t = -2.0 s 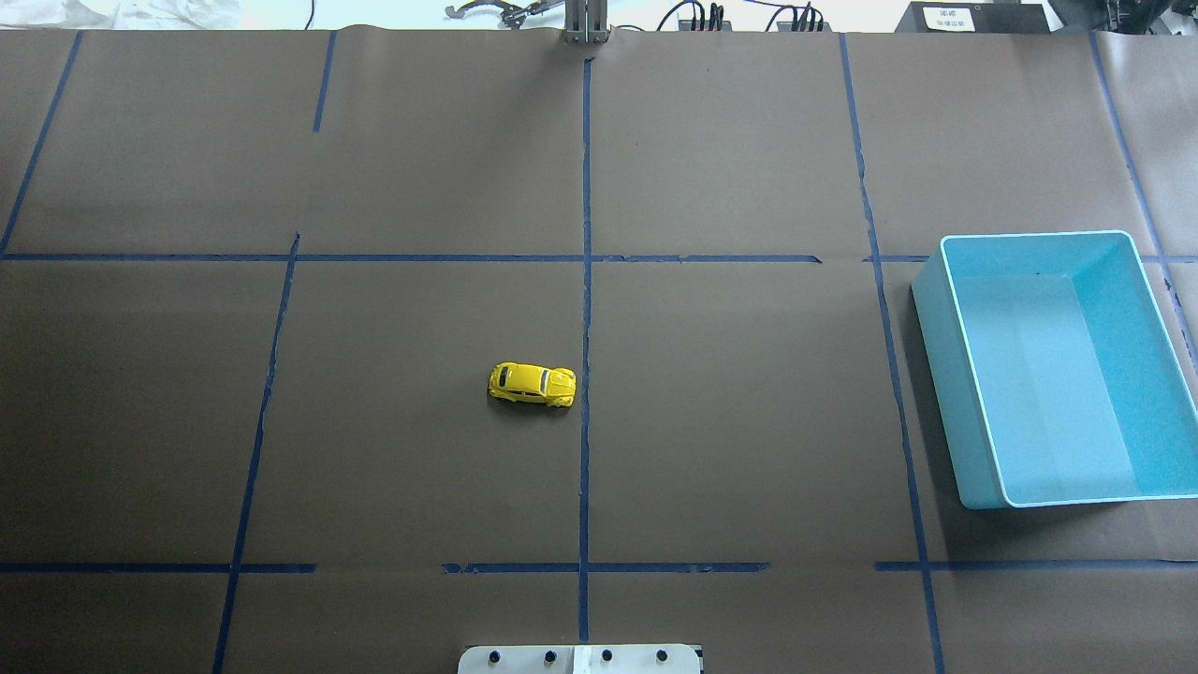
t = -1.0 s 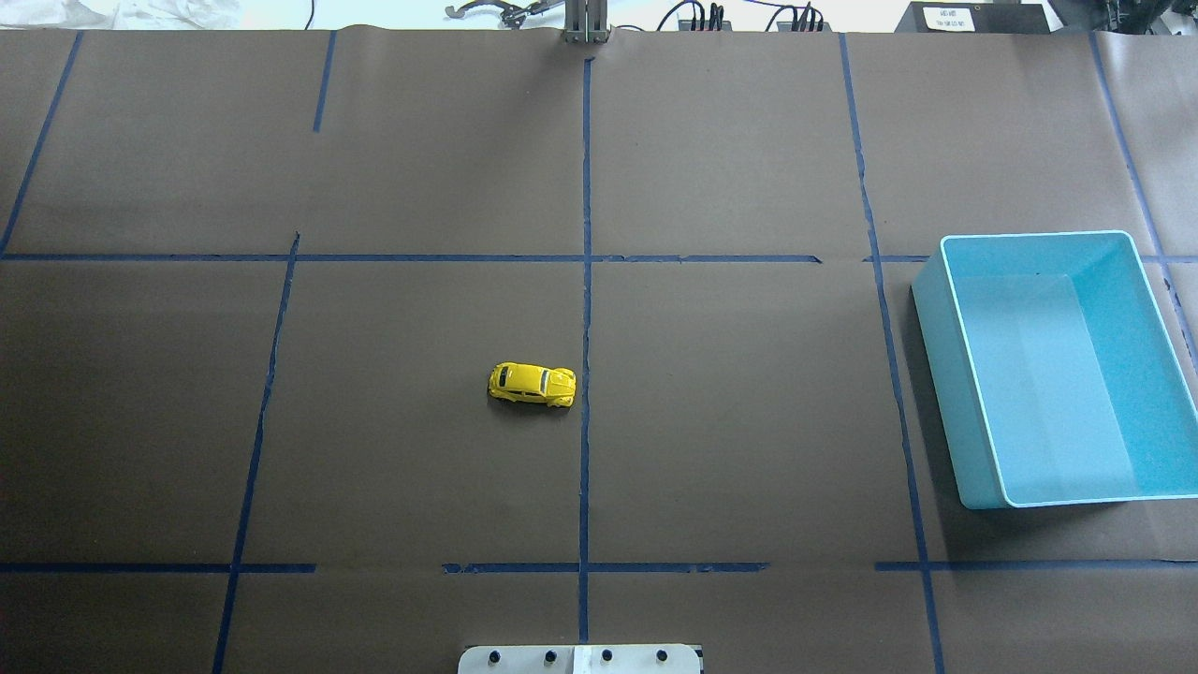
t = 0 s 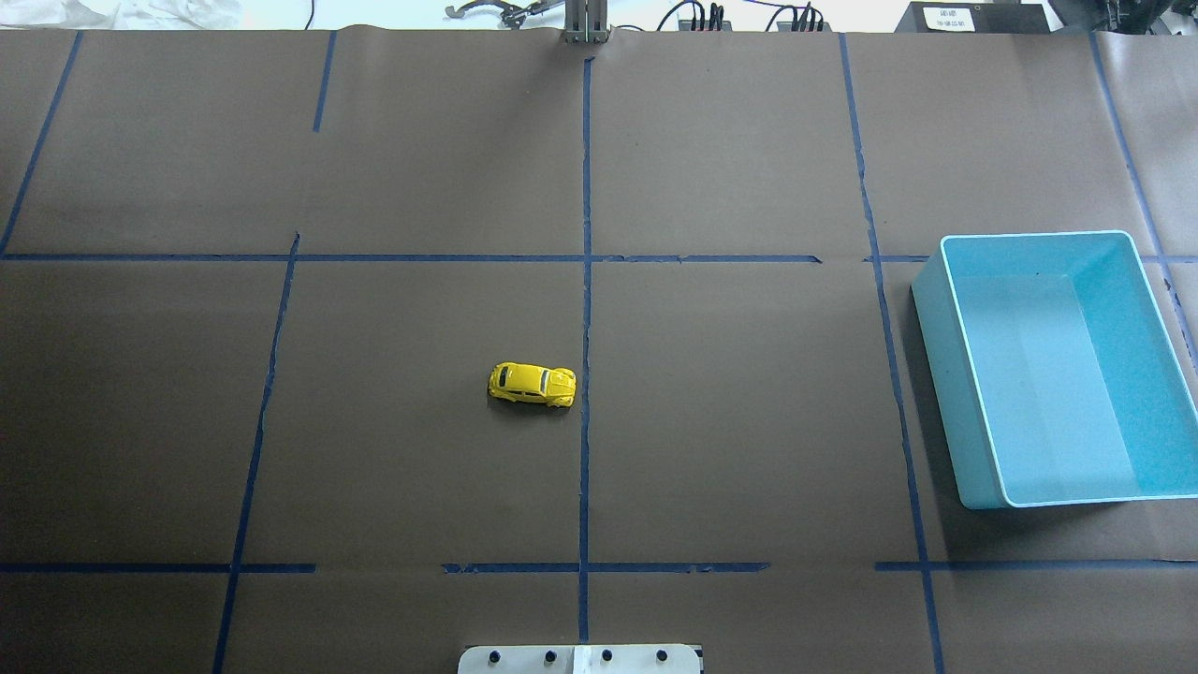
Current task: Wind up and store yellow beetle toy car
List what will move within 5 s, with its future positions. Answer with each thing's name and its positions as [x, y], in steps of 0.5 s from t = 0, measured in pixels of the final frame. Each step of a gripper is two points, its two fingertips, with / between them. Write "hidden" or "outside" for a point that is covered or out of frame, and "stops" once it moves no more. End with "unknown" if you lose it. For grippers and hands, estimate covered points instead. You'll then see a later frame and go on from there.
robot's left gripper: outside outside outside outside/[39, 270] [138, 220]/[164, 293] [244, 259]/[234, 339] [351, 275]/[335, 352] [422, 306]/[410, 379] [476, 331]/[468, 400] [503, 342]/[496, 410] [513, 340]/[506, 406]

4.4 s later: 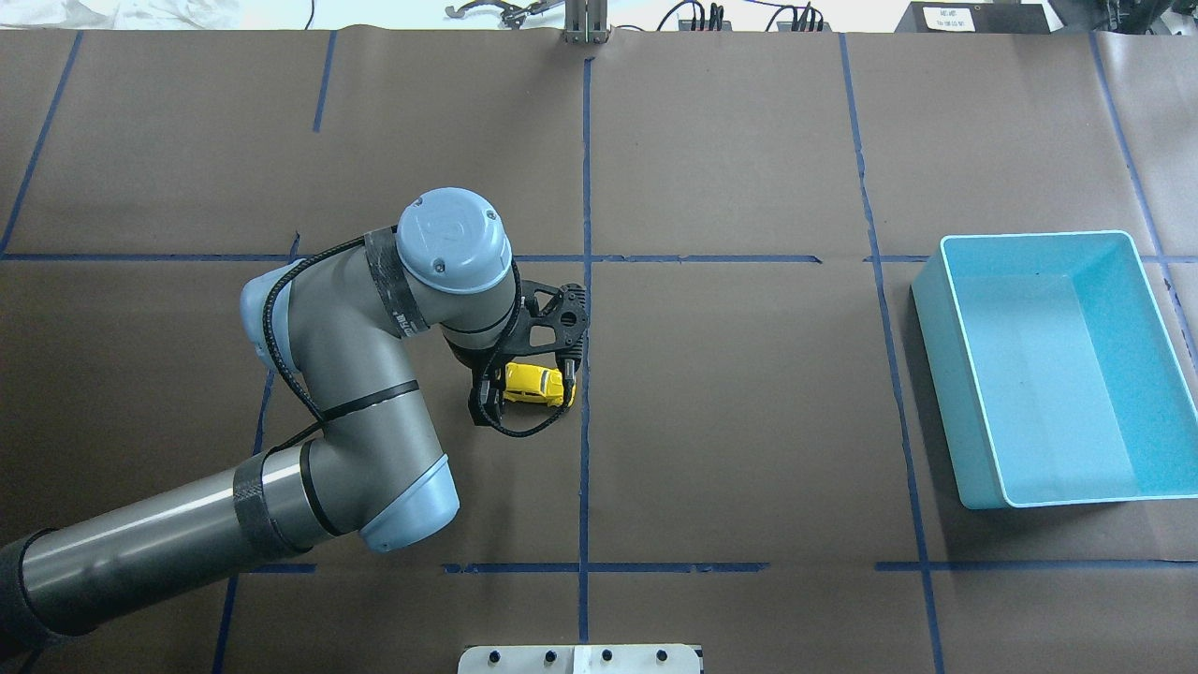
yellow beetle toy car: [532, 384] [532, 384] [532, 384] [532, 384] [532, 384] [532, 384] [532, 384] [528, 374] [536, 351] [544, 345] [553, 354]
robot's left gripper: [501, 340]/[494, 409] [511, 341]/[504, 407] [517, 340]/[510, 406] [526, 348]/[519, 413] [535, 354]/[527, 418] [536, 355]/[529, 417] [534, 363]/[529, 410] [529, 359]/[526, 390] [535, 337]/[531, 369] [543, 331]/[539, 363] [551, 340]/[547, 371]

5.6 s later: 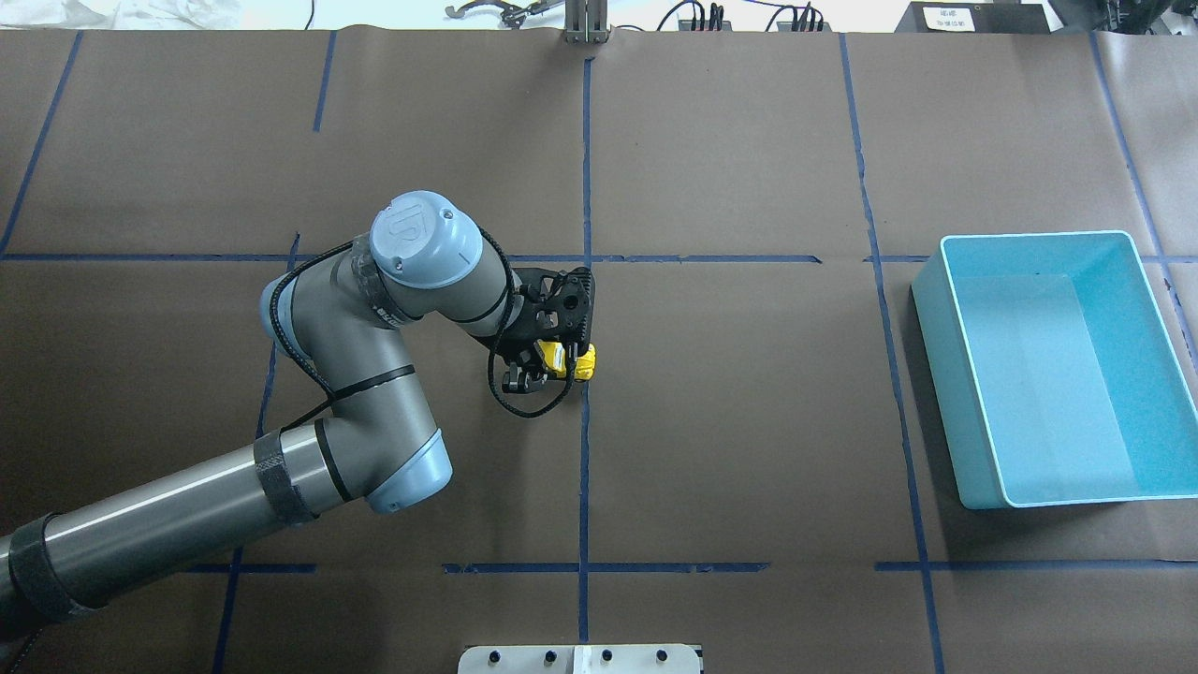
yellow beetle toy car: [554, 358] [529, 356] [486, 355] [464, 353] [568, 366] [758, 389] [894, 404] stops
robot's left gripper: [551, 344]/[547, 375] [531, 344]/[526, 375] [485, 338]/[480, 368] [435, 327]/[426, 372] [423, 314]/[410, 378] [406, 297]/[395, 362] [338, 269]/[334, 336] [184, 236]/[199, 302] outside/[28, 226] outside outside

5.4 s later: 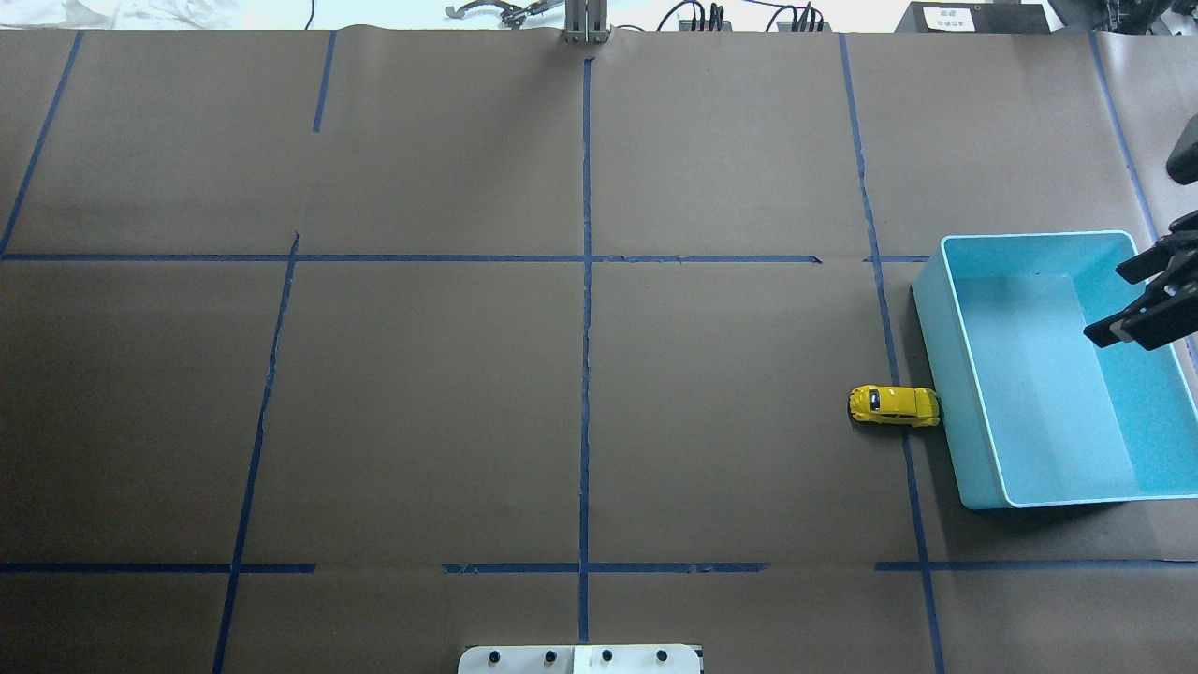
robot's right gripper: [1096, 337]/[1125, 279] [1064, 392]/[1059, 312] [976, 407]/[958, 330] [920, 402]/[902, 328] [923, 414]/[907, 344] [913, 428]/[895, 361] [906, 441]/[888, 374] [911, 443]/[892, 378] [905, 442]/[889, 383] [894, 428]/[885, 396] [894, 406]/[885, 370]

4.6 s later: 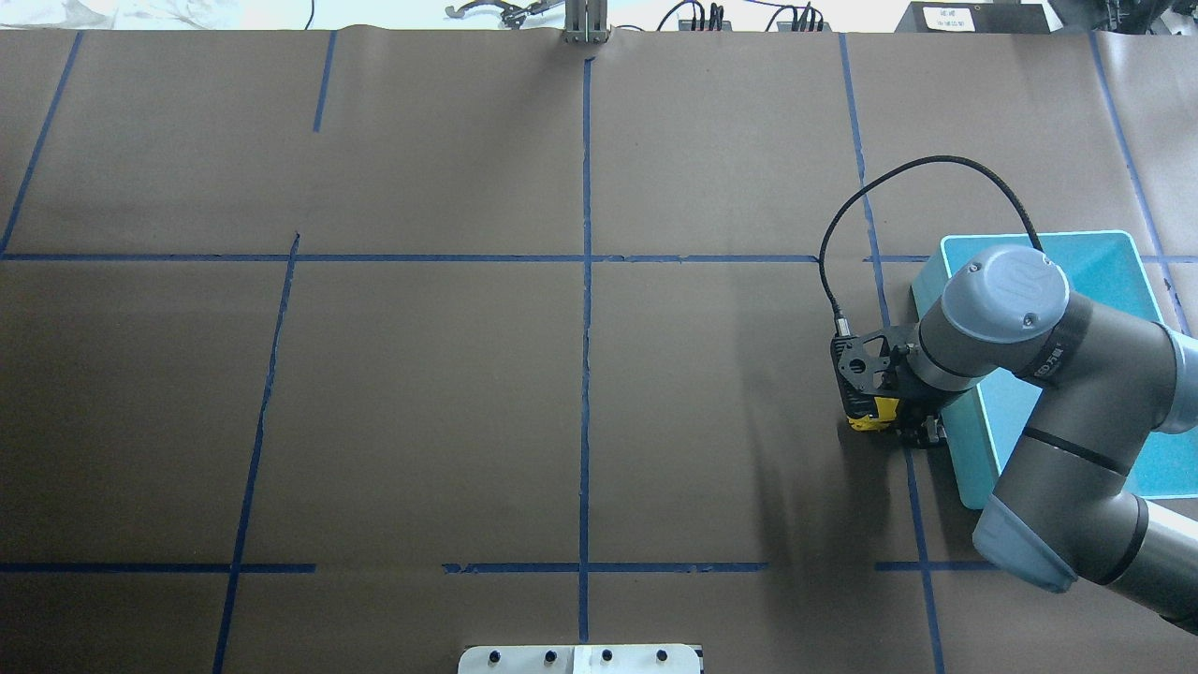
yellow beetle toy car: [889, 408] [900, 384] [953, 371] [1020, 378] [1068, 384] [1062, 386] [1051, 387] [1043, 397] [1034, 407] stops
robot's right gripper: [893, 427]/[884, 394] [900, 402]/[890, 365] [977, 391]/[962, 353] [1069, 401]/[1053, 364] [1081, 405]/[1066, 370] [1074, 405]/[1060, 372] [1060, 408]/[1046, 375] [1053, 409]/[1039, 375] [1055, 418]/[1034, 370] [1077, 401]/[1054, 333] [1156, 356]/[1145, 287]

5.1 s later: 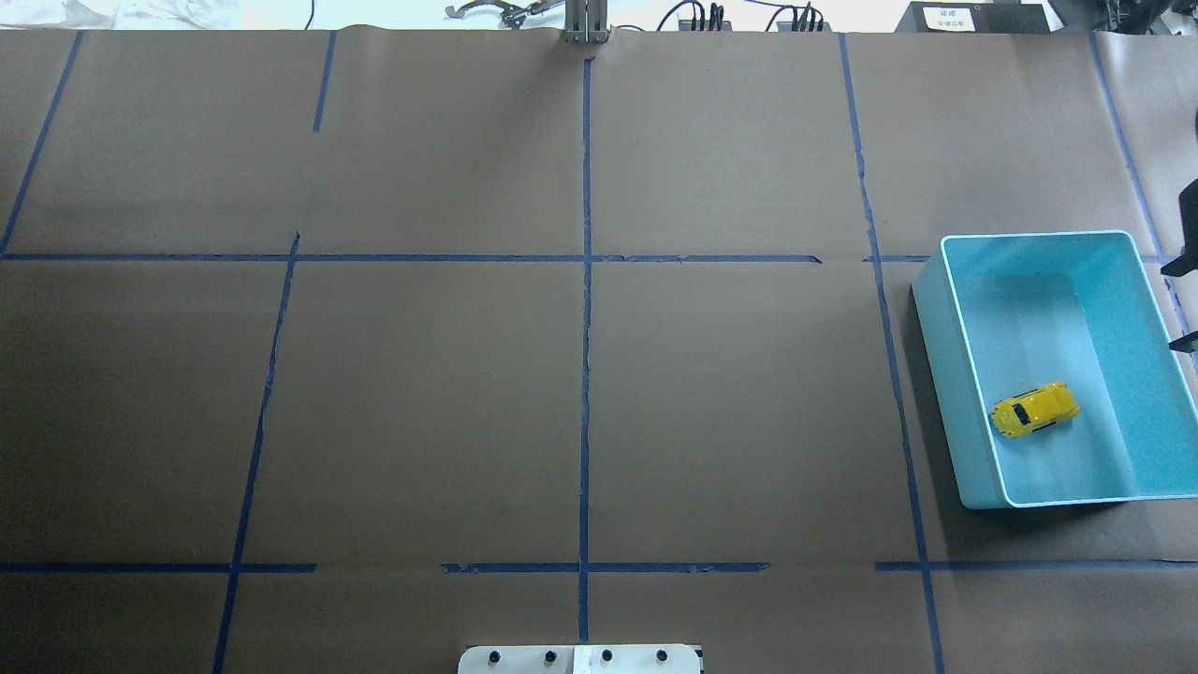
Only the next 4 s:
robot's right gripper: [1174, 346]/[1166, 277] outside outside outside outside outside outside outside outside

